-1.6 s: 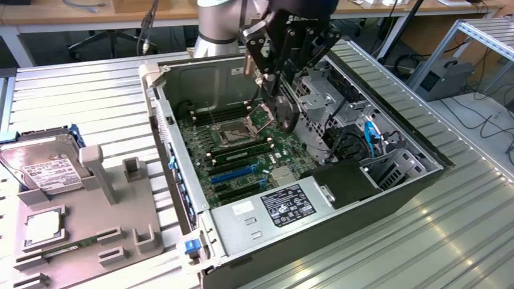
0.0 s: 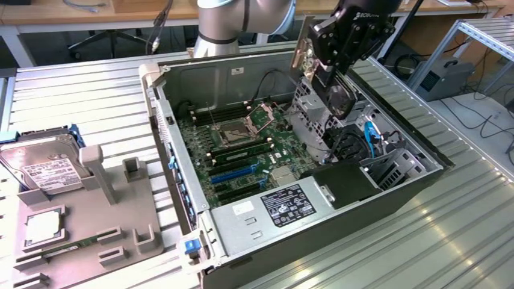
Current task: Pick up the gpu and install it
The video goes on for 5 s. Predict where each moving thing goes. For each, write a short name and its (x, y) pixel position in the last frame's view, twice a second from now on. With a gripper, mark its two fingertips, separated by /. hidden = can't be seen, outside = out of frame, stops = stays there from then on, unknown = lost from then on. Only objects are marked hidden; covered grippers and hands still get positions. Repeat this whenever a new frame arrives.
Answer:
gripper: (334, 78)/(325, 80) (340, 77)/(332, 79) (341, 77)/(333, 79) (347, 76)/(339, 77) (347, 78)/(338, 79) (344, 82)/(336, 84) stops

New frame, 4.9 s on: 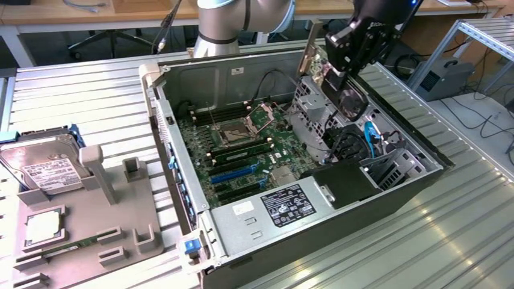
graphics card with black fan: (334, 83) (333, 82) (331, 82) (330, 82) (328, 82) (326, 82) (325, 83) stops

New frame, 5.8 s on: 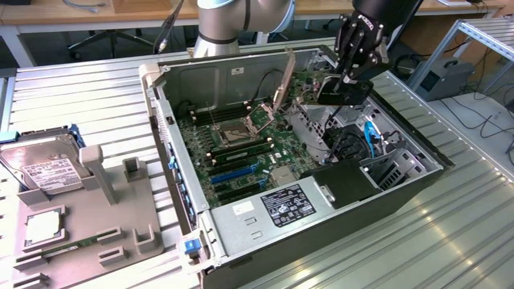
graphics card with black fan: (324, 88) (324, 89) (324, 91) (322, 92) (318, 93) (311, 95) (305, 97) (299, 98) (293, 100) (286, 102) (284, 103)
gripper: (336, 82)/(340, 89) (336, 83)/(340, 90) (336, 83)/(340, 90) (335, 84)/(340, 91) (331, 86)/(335, 92) (324, 87)/(328, 94) (316, 89)/(321, 96) (311, 90)/(315, 97) (302, 91)/(306, 99) (298, 92)/(302, 100) (297, 93)/(301, 101)

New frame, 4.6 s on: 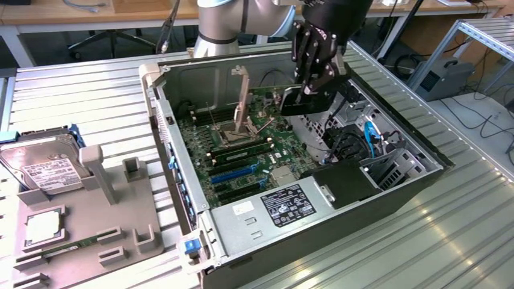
graphics card with black fan: (285, 102) (283, 104) (282, 105) (280, 106) (279, 108) (279, 111) (278, 113) (277, 116) stops
gripper: (298, 92)/(302, 100) (296, 94)/(300, 101) (293, 96)/(297, 104) (293, 96)/(297, 104) (293, 98)/(296, 105) (291, 102)/(295, 109) (291, 103)/(294, 111) (290, 106)/(294, 113) stops

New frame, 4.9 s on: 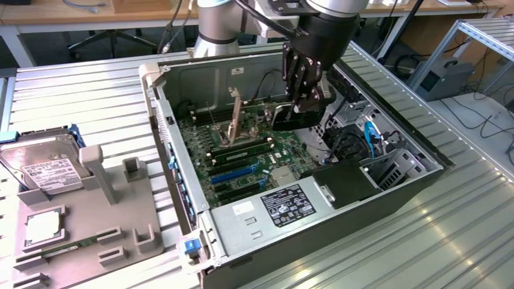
graphics card with black fan: (275, 119) (274, 119) (273, 120) (272, 121) (271, 122) (270, 126) (268, 130) (266, 134) (264, 137) stops
gripper: (288, 109)/(292, 116) (287, 109)/(291, 117) (285, 111)/(288, 118) (285, 111)/(288, 118) (284, 112)/(288, 119) (282, 116)/(285, 124) (279, 120)/(283, 128) (277, 127)/(280, 134) stops

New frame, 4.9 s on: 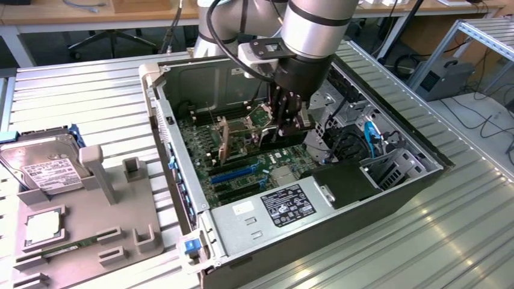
graphics card with black fan: (263, 140) (262, 141) (259, 142) (255, 144) (252, 145) (248, 146) (246, 147) (244, 149) (242, 151) (241, 152) (240, 154)
gripper: (274, 130)/(278, 137) (274, 131)/(277, 138) (270, 131)/(273, 139) (267, 132)/(270, 139) (265, 136)/(268, 143) (258, 136)/(262, 143) (256, 137)/(259, 144) (253, 138)/(257, 145) (252, 141)/(256, 148) stops

